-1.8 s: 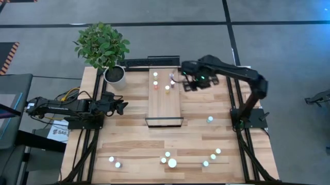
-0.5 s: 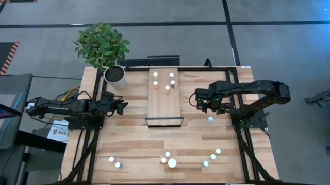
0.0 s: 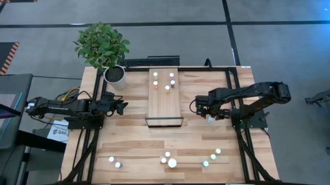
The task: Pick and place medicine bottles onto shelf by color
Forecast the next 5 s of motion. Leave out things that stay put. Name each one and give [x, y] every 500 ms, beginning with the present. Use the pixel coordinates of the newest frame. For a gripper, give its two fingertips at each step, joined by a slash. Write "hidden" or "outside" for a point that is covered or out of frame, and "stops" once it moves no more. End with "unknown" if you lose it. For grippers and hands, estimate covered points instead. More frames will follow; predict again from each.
white-capped teal bottle: [210, 120] [210, 120] [209, 119] [206, 116] [201, 110] [196, 103] [187, 97] [181, 94] [177, 93] [174, 92] [173, 92]
robot's right gripper: [205, 118]/[216, 120] [204, 119]/[214, 120] [205, 118]/[213, 119] [205, 119]/[209, 119] [202, 114]/[206, 115] [195, 105]/[199, 104] [184, 97]/[188, 96] [176, 93]/[181, 93] [173, 90]/[177, 92] stops

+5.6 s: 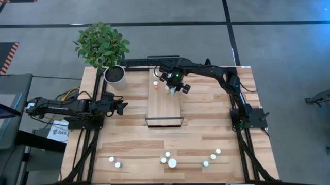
robot's right gripper: [170, 90]/[174, 92] [171, 90]/[175, 92] [171, 90]/[175, 92] [171, 90]/[175, 92] [170, 89]/[176, 92] [171, 89]/[178, 92] [175, 85]/[183, 87] [185, 90]/[193, 92] [202, 114]/[210, 117] [217, 142]/[225, 146] [216, 147]/[223, 152]

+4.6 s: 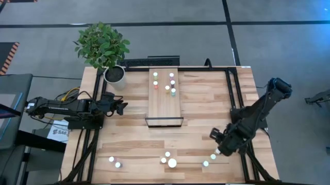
white-capped yellow bottle: [218, 152] [218, 152] hidden hidden hidden [210, 132] [199, 112] [186, 103] [179, 102] hidden hidden
robot's right gripper: [218, 143]/[226, 148] [216, 147]/[223, 152] [213, 150]/[220, 155] [215, 151]/[219, 154] [212, 149]/[216, 151] [208, 134]/[211, 137] [195, 112]/[199, 114] [183, 102]/[187, 104] [173, 102]/[178, 103] [169, 103]/[173, 102] [166, 100]/[170, 97]

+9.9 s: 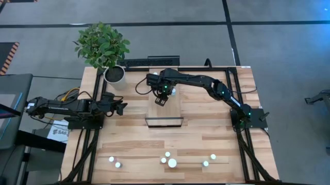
white-capped green bottle: [212, 157] [212, 157] [212, 157] [212, 157] hidden hidden hidden hidden hidden hidden [207, 136]
robot's right gripper: [164, 99]/[166, 94] [164, 95]/[167, 90] [173, 90]/[179, 88] [198, 108]/[203, 107] [217, 135]/[222, 136] [214, 148]/[219, 150] [209, 150]/[220, 155] [208, 154]/[218, 159] [209, 156]/[216, 159] [210, 154]/[214, 156] [207, 140]/[211, 142]

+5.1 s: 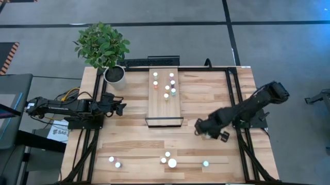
white-capped green bottle: [207, 136] [199, 119] [190, 105] [182, 101] [176, 98] stops
robot's right gripper: [206, 135]/[210, 138] [198, 113]/[201, 116] [187, 103]/[191, 106] [175, 100]/[179, 101] [173, 99]/[177, 100] [172, 99]/[176, 100] [172, 98]/[177, 100] [172, 96]/[178, 98] [180, 86]/[187, 88] [195, 83]/[202, 80] [198, 98]/[204, 91]

